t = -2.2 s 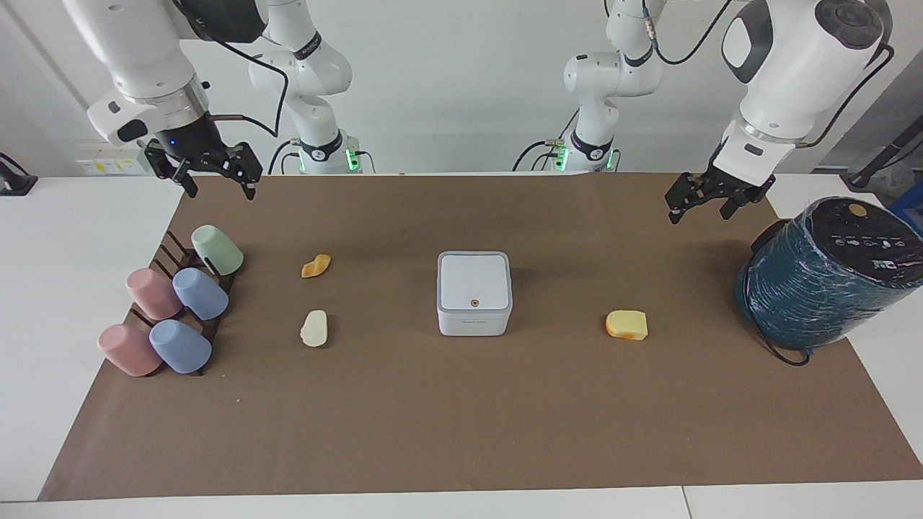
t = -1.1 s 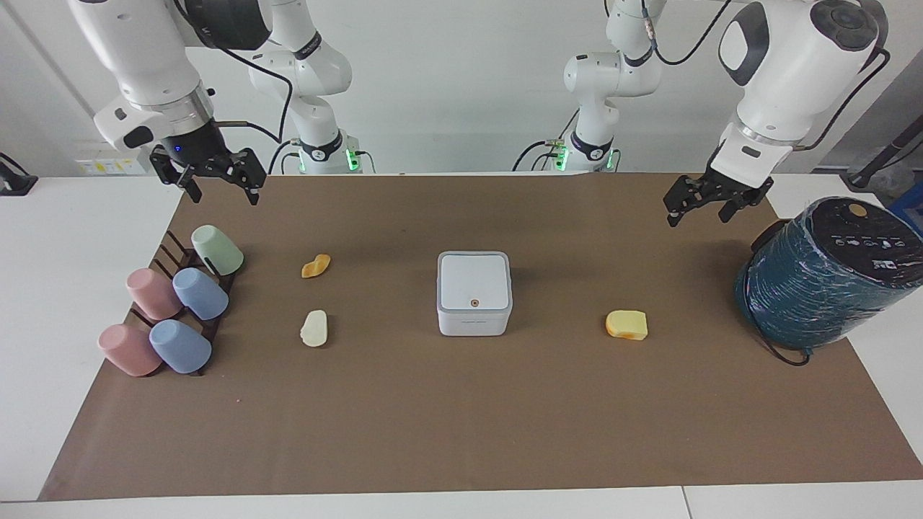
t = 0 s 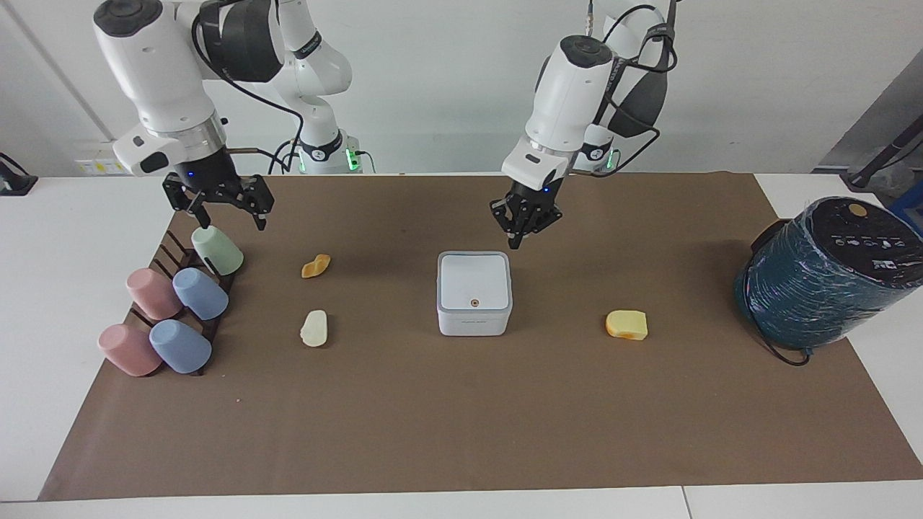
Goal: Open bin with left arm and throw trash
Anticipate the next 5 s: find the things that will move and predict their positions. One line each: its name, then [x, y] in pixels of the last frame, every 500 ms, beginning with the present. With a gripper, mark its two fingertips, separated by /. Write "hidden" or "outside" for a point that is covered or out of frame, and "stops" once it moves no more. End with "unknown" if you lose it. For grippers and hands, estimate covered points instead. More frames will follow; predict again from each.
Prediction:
pale white food scrap: [314, 329] [314, 329] [313, 329] [310, 331] [313, 321] [330, 290] [416, 283] [457, 288] [466, 293] stops
robot's left gripper: [515, 246]/[515, 246] [484, 270]/[484, 270] [471, 281]/[472, 281] [471, 285]/[472, 285] [471, 283]/[471, 283] [517, 272]/[518, 272] [573, 290]/[588, 288] [614, 296]/[652, 296] [613, 314]/[650, 314] [610, 325]/[647, 325] [622, 330]/[631, 330]
robot's right gripper: [208, 224]/[260, 225] [247, 294]/[294, 292] [288, 339]/[331, 334] [302, 339]/[322, 336] [309, 320]/[317, 320] [332, 289]/[338, 288] [421, 282]/[426, 282] [464, 288]/[469, 288] [458, 288]/[485, 291] [461, 279]/[496, 280] [353, 289]/[394, 293]

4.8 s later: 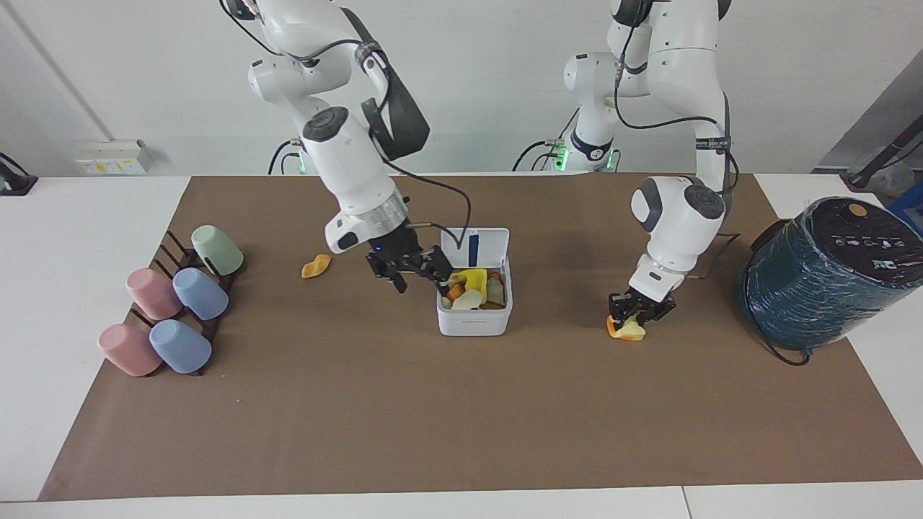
small orange food scrap: [316, 265] [316, 265] [315, 266] [314, 267] [314, 267] [316, 272] [351, 280] [432, 285] [484, 297] stops
yellow bread piece: [626, 327] [627, 329] [633, 321] [647, 298] [660, 279] [662, 271] [658, 271] [653, 271] [642, 275] [576, 285] [516, 284]
robot's left gripper: [617, 329]/[636, 329] [626, 332]/[632, 332] [628, 322]/[633, 322] [646, 299]/[651, 299] [662, 275]/[667, 275] [663, 270]/[668, 270] [657, 270]/[662, 270] [654, 270]/[660, 269] [645, 272]/[650, 272] [578, 285]/[582, 284] [509, 285]/[513, 284]
robot's right gripper: [405, 291]/[444, 293] [305, 283]/[348, 286] [284, 260]/[322, 267] [292, 258]/[324, 268] [305, 259]/[330, 266] [318, 269]/[322, 270] [359, 276]/[361, 277] [449, 283]/[450, 284] [481, 281]/[494, 288] [431, 284]/[463, 294] [338, 284]/[382, 290]

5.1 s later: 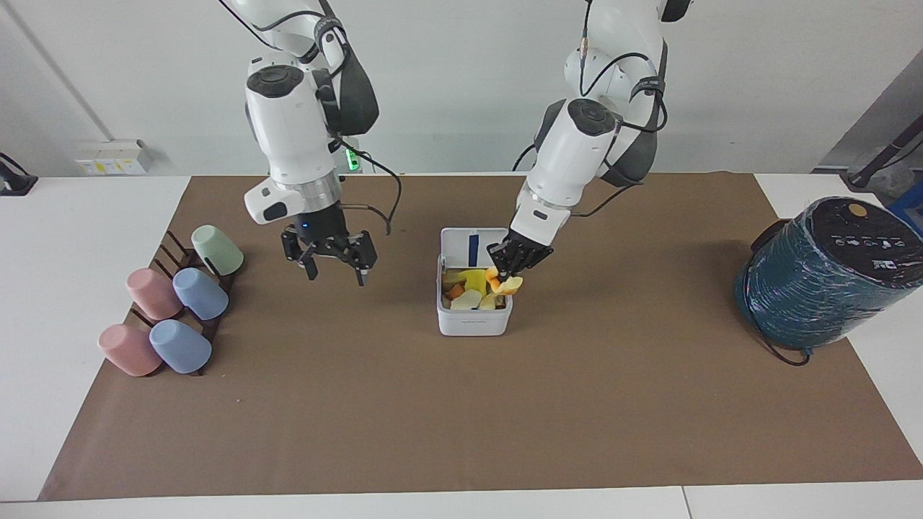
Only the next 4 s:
yellow bread piece: [503, 283] [486, 276] [494, 269] [491, 273] [487, 284] stops
robot's left gripper: [502, 282]/[506, 281] [478, 275]/[483, 275] [467, 274]/[500, 270] [458, 270]/[496, 265] [457, 270]/[495, 265] [517, 275]/[556, 265] [633, 260]/[678, 253] [682, 222]/[731, 217] [683, 215]/[732, 211]
robot's right gripper: [315, 277]/[361, 283] [255, 230]/[305, 234] [202, 197]/[255, 202] stops

